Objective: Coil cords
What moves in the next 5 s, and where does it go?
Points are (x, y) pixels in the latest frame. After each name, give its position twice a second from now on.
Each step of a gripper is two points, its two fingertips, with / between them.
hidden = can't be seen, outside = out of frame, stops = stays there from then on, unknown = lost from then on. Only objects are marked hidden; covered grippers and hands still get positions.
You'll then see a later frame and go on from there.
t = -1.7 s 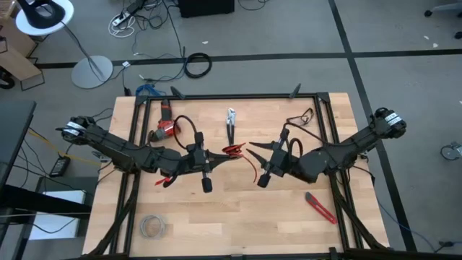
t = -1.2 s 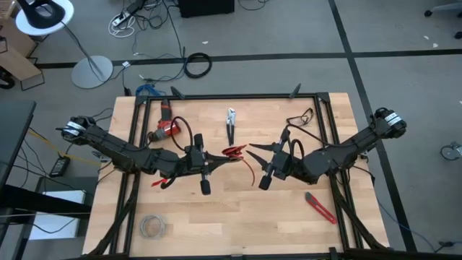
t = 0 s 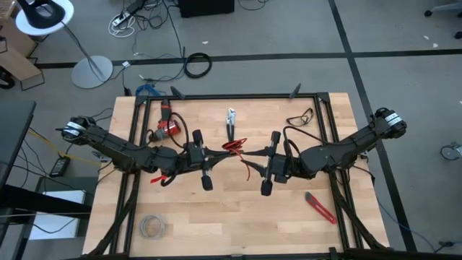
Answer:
robot's right gripper: (241, 160)/(242, 154) (241, 158)/(242, 152) (238, 148)/(240, 142) (236, 144)/(238, 138) (236, 146)/(238, 140) (236, 145)/(237, 139) (237, 154)/(239, 147) (241, 165)/(244, 152) (230, 167)/(234, 155) (229, 151)/(234, 140) (239, 137)/(245, 128)

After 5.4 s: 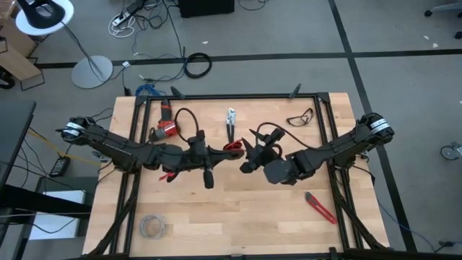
spool of red cord: (234, 150) (236, 152) (237, 150) (230, 139) (228, 136) (229, 138) (230, 143) (231, 146) (232, 144) (232, 141) (235, 137)
robot's left gripper: (230, 155)/(230, 155) (231, 155)/(231, 155) (231, 152)/(231, 152) (225, 139)/(225, 139) (222, 137)/(222, 137) (222, 138)/(222, 138) (224, 145)/(224, 145) (229, 150)/(229, 150) (225, 148)/(225, 148) (228, 145)/(228, 145) (233, 138)/(233, 138)
robot's right gripper: (243, 138)/(250, 130) (252, 142)/(259, 135) (259, 160)/(266, 153) (254, 155)/(260, 148) (245, 148)/(251, 141) (239, 137)/(245, 131) (237, 133)/(242, 127) (239, 150)/(242, 143) (243, 154)/(244, 147) (237, 156)/(238, 148) (244, 149)/(247, 143)

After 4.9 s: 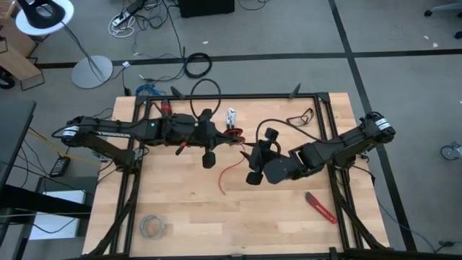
spool of red cord: (234, 138) (241, 133) (227, 142) (226, 146) (229, 149) (236, 152) (243, 154) (246, 158) (243, 148) (239, 147) (235, 148)
robot's left gripper: (232, 139)/(232, 139) (234, 135)/(234, 135) (216, 143)/(216, 143) (212, 150)/(212, 150) (213, 150)/(213, 150) (217, 153)/(217, 153) (227, 147)/(225, 160) (234, 150)/(236, 166) (227, 147)/(229, 162) stops
robot's right gripper: (241, 152)/(243, 144) (260, 152)/(265, 146) (235, 161)/(238, 153) (232, 162)/(235, 155) (227, 157)/(230, 149) (231, 156)/(231, 156) (244, 160)/(244, 160) (248, 161)/(248, 161) (246, 152)/(246, 152) (243, 152)/(243, 152) (238, 152)/(238, 152)

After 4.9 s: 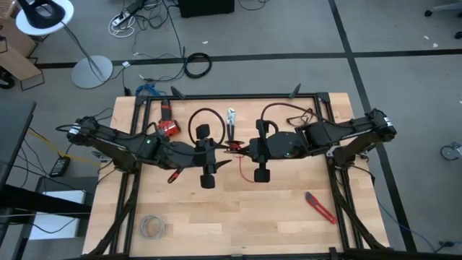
spool of red cord: (235, 148) (235, 148) (242, 156) (244, 162) (234, 161) (231, 162) (234, 161) (237, 158) (235, 154) stops
robot's left gripper: (230, 147)/(231, 159) (230, 151)/(230, 153) (234, 152)/(234, 152) (231, 163)/(231, 163) (219, 163)/(219, 163) (220, 165)/(220, 165) (221, 164)/(218, 174) (229, 153)/(229, 166) (234, 150)/(234, 159) (234, 153)/(234, 157) (234, 154)/(234, 155)
robot's right gripper: (238, 152)/(238, 152) (238, 152)/(238, 152) (245, 151)/(246, 146) (256, 167)/(258, 158) (241, 158)/(243, 150) (238, 157)/(238, 157) (246, 159)/(246, 159) (245, 152)/(245, 152) (245, 150)/(245, 150) stops

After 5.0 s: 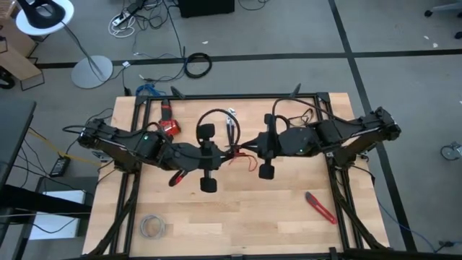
spool of red cord: (235, 151) (250, 159) (246, 160) (237, 162) (234, 163) (232, 161) (232, 161) (235, 161) (237, 160) (237, 155) (236, 152)
robot's left gripper: (234, 154)/(234, 155) (245, 162)/(245, 162) (241, 165)/(241, 165) (223, 165)/(223, 165) (219, 167)/(219, 167) (216, 166)/(216, 166) (217, 165)/(217, 165) (222, 165)/(222, 167) (230, 154)/(230, 170) (226, 147)/(227, 160) (234, 148)/(234, 159)
robot's right gripper: (242, 148)/(242, 147) (244, 160)/(245, 154) (258, 165)/(260, 158) (251, 157)/(253, 150) (245, 161)/(246, 153) (244, 164)/(245, 156) (239, 157)/(240, 151) (240, 156)/(240, 156) (249, 154)/(249, 154) (250, 150)/(250, 150) (245, 147)/(245, 147)

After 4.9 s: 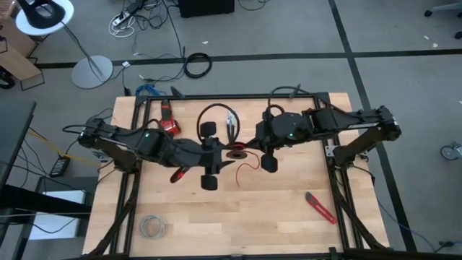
spool of red cord: (237, 152) (235, 151) (235, 150) (246, 154) (253, 160) (243, 160) (240, 165) stops
robot's left gripper: (234, 148)/(234, 159) (232, 149)/(232, 158) (232, 152)/(232, 153) (242, 158)/(242, 158) (248, 165)/(248, 165) (228, 162)/(228, 162) (228, 167)/(228, 167) (225, 167)/(225, 167) stops
robot's right gripper: (246, 146)/(246, 146) (242, 147)/(242, 147) (240, 147)/(240, 147) (253, 145)/(253, 142) (266, 155)/(267, 149) (254, 156)/(255, 147) (254, 156)/(256, 146) (251, 159)/(252, 150) (248, 162)/(249, 153) stops

